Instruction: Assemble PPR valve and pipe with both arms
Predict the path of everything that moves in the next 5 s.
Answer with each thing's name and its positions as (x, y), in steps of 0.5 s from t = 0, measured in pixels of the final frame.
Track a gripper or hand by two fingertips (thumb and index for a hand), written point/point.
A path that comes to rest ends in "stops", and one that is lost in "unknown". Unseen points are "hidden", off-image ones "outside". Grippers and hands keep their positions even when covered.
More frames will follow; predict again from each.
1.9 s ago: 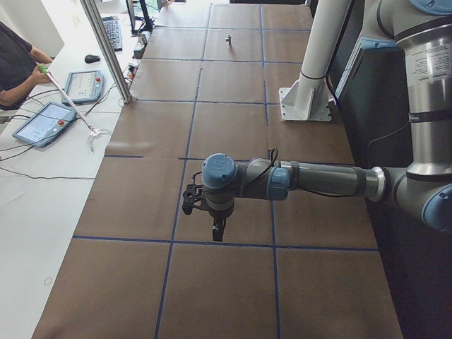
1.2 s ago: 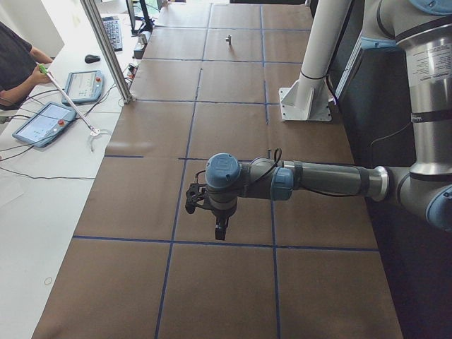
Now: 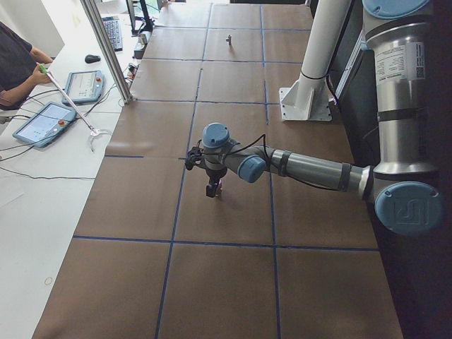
white and brass PPR valve: (218, 186) (218, 186) (218, 186) (218, 186) (218, 186) (217, 177) (216, 159) (222, 135) (234, 105) (234, 96) (231, 93)
robot's left gripper: (213, 195)/(221, 176) (213, 194)/(222, 177) (215, 192)/(224, 176) (212, 189)/(220, 176) (213, 186)/(218, 178) (214, 184)/(218, 178) (214, 168)/(217, 162) (218, 132)/(219, 126) (233, 102)/(232, 97) (236, 91)/(235, 86) (230, 90)/(229, 86)

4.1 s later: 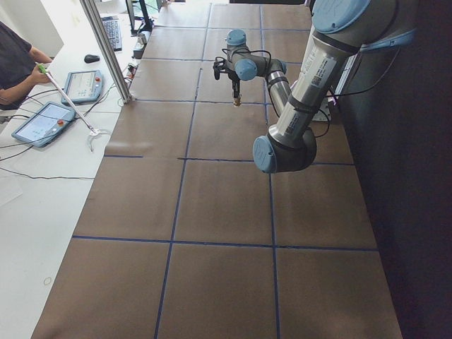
white and brass PPR valve: (237, 98) (233, 95) (230, 92) (228, 93) stops
hand on the right: (51, 60)/(54, 63) (51, 60)/(54, 63) (51, 60)/(54, 63) (51, 60)/(54, 63) (51, 60)/(54, 63) (51, 60)/(54, 63) (51, 60)/(54, 63) (51, 60)/(54, 63) (43, 53)/(46, 57) (25, 39)/(29, 43) outside
robot's left gripper: (236, 98)/(236, 93) (234, 90)/(233, 86) (230, 90)/(229, 86) (228, 91)/(227, 87) (227, 91)/(226, 87) (228, 92)/(227, 88) (228, 92)/(227, 88) (228, 92)/(227, 88) (228, 91)/(227, 84) (230, 86)/(229, 77) (231, 89)/(230, 79)
robot's right gripper: (236, 2)/outside (236, 2)/outside (237, 2)/outside (237, 2)/outside (237, 2)/outside (237, 3)/outside (237, 3)/outside (237, 4)/(234, 0) (238, 6)/(234, 3) (237, 15)/(234, 10) (233, 24)/(231, 19)

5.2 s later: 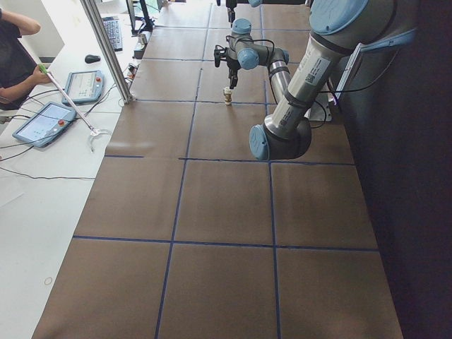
small metal pipe fitting: (229, 40) (229, 40) (229, 40) (228, 39) (228, 38) hidden hidden hidden hidden hidden (227, 84)
hand on the right: outside outside outside outside (13, 18)/(8, 12) (29, 32)/(27, 29) (47, 47)/(48, 47) (56, 55)/(58, 58) (54, 57)/(57, 60) (52, 59)/(55, 62) (51, 60)/(54, 63)
robot's left gripper: (231, 89)/(230, 79) (231, 89)/(230, 79) (231, 89)/(230, 79) (231, 89)/(230, 79) (231, 89)/(230, 79) (232, 92)/(231, 82) (233, 101)/(232, 91) (234, 107)/(233, 96) stops
robot's right gripper: (232, 27)/(230, 22) (230, 36)/(227, 31) (231, 39)/(229, 34) (231, 40)/(230, 37) (230, 38)/(229, 36) (231, 47)/(231, 46) (229, 64)/(230, 63) (226, 79)/(228, 76) (228, 82)/(230, 80) stops

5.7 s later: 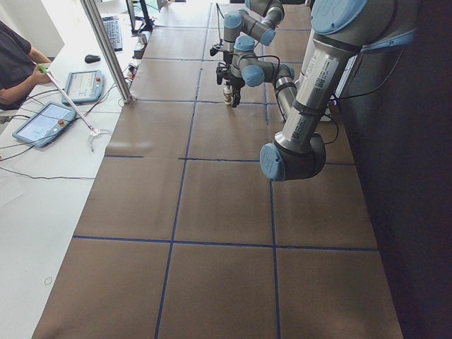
robot's left gripper: (234, 107)/(233, 97) (234, 107)/(233, 97) (234, 107)/(233, 97) (234, 111)/(234, 101) (234, 129)/(234, 118) (224, 149)/(227, 134) (212, 172)/(219, 155) (203, 211)/(211, 189) (200, 234)/(208, 209) (205, 237)/(212, 213) (211, 237)/(217, 212)
robot's right gripper: (228, 84)/(230, 82) (228, 85)/(230, 82) (226, 86)/(231, 79) (226, 72)/(232, 67) (228, 52)/(232, 47) (225, 33)/(227, 27) (225, 15)/(225, 9) (229, 2)/outside outside outside (232, 3)/outside

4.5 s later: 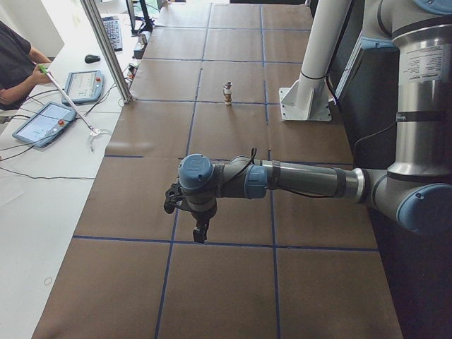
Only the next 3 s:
robot's left gripper: (204, 238)/(211, 213) (211, 236)/(216, 211) (214, 238)/(219, 213) (214, 238)/(219, 213) (218, 243)/(222, 218) (216, 242)/(220, 216) (215, 240)/(219, 215)

